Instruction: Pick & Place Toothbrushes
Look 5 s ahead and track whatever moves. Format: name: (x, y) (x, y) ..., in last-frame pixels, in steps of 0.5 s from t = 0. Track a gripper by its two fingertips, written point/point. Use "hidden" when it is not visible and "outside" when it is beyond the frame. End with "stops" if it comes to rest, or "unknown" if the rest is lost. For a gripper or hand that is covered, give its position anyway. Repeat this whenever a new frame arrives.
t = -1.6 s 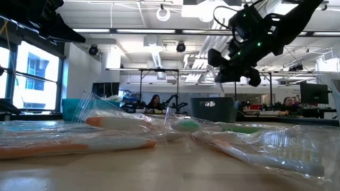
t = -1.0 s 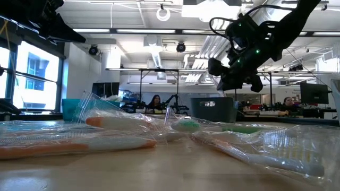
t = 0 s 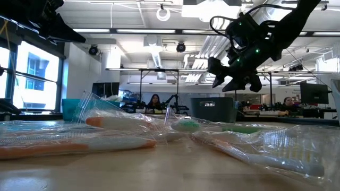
robot's left gripper: (86, 41)/(86, 41) (86, 41)/(86, 41) (86, 41)/(86, 41) (86, 41)/(86, 41) (86, 41)/(86, 41) (86, 41)/(86, 41) (90, 54)/(90, 54) (92, 65)/(92, 65) (94, 63)/(94, 63) (95, 63)/(95, 63) (103, 60)/(103, 60)
robot's right gripper: (213, 87)/(222, 90) (212, 86)/(220, 90) (207, 65)/(209, 67) (203, 45)/(204, 46) (203, 45)/(204, 46) (202, 45)/(204, 46) (207, 40)/(207, 40) (214, 36)/(214, 37) (225, 33)/(225, 34) (229, 31)/(229, 32) (229, 31)/(229, 32)

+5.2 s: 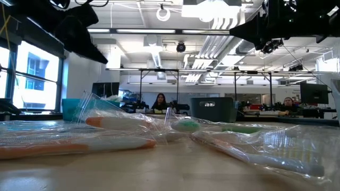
robot's left gripper: (107, 62)/(107, 62) (115, 61)/(114, 61) (115, 69)/(115, 70) (107, 91)/(101, 94) (95, 101)/(88, 103) (93, 120)/(85, 123) (93, 122)/(84, 124) (91, 123)/(83, 125) (94, 116)/(87, 117) (94, 106)/(85, 107) (96, 106)/(85, 107)

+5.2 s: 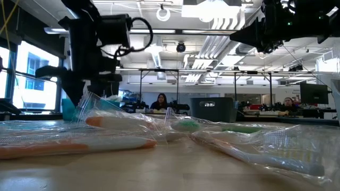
wrapped green toothbrush: hidden hidden hidden hidden (93, 120) (95, 118) (97, 108) (99, 94) (101, 80) (110, 76) (108, 78)
robot's left gripper: (93, 112)/(81, 114) (96, 123)/(85, 126) (89, 125)/(78, 126) (83, 126)/(78, 126) (71, 126)/(70, 126) (73, 122)/(73, 122) (76, 107)/(76, 107) (70, 92)/(70, 92) (86, 79)/(86, 79) (101, 77)/(101, 77) (104, 78)/(104, 78)

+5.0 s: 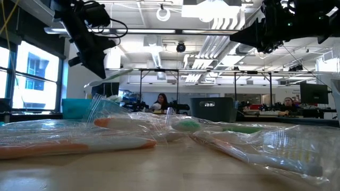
wrapped green toothbrush: (108, 78) (104, 94) (104, 96) (107, 100) stops
robot's left gripper: (104, 78)/(104, 78) (99, 92)/(99, 92) (94, 96)/(94, 96) (92, 96)/(96, 95) (97, 90)/(104, 88) (103, 83)/(109, 81) (104, 70)/(104, 70) (104, 41)/(104, 41) (107, 27)/(107, 27) (109, 35)/(109, 35) (109, 36)/(109, 36)

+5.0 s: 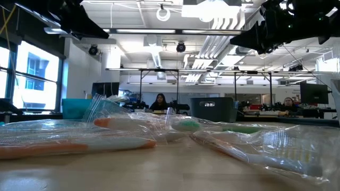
robot's left gripper: (109, 36)/(109, 36) (109, 36)/(109, 36) (104, 38)/(104, 38) (85, 36)/(85, 36) (80, 29)/(80, 29) (81, 23)/(81, 23) stops
robot's right gripper: (229, 42)/(230, 42) (229, 42)/(230, 42) (229, 41)/(230, 42) (229, 42)/(229, 43) (215, 29)/(215, 29) (186, 42)/(186, 42) (172, 60)/(172, 60) (168, 57)/(168, 57) (151, 80)/(151, 80) (149, 92)/(152, 93) (141, 106)/(149, 108)

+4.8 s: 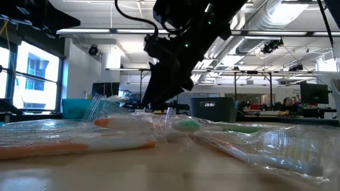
wrapped pink toothbrush: (164, 119) (164, 119) (168, 118) (171, 107) (173, 61) (181, 25) (195, 17) (207, 26) (210, 42) (214, 58) (214, 68)
robot's right gripper: (144, 102)/(152, 105) (142, 116)/(150, 117) (141, 119)/(147, 119) (143, 118)/(144, 118) (144, 68)/(145, 68) (167, 21)/(168, 22) (179, 14)/(180, 15) (198, 39)/(199, 39) (202, 54)/(203, 55) (207, 55)/(208, 55) (210, 61)/(210, 61)

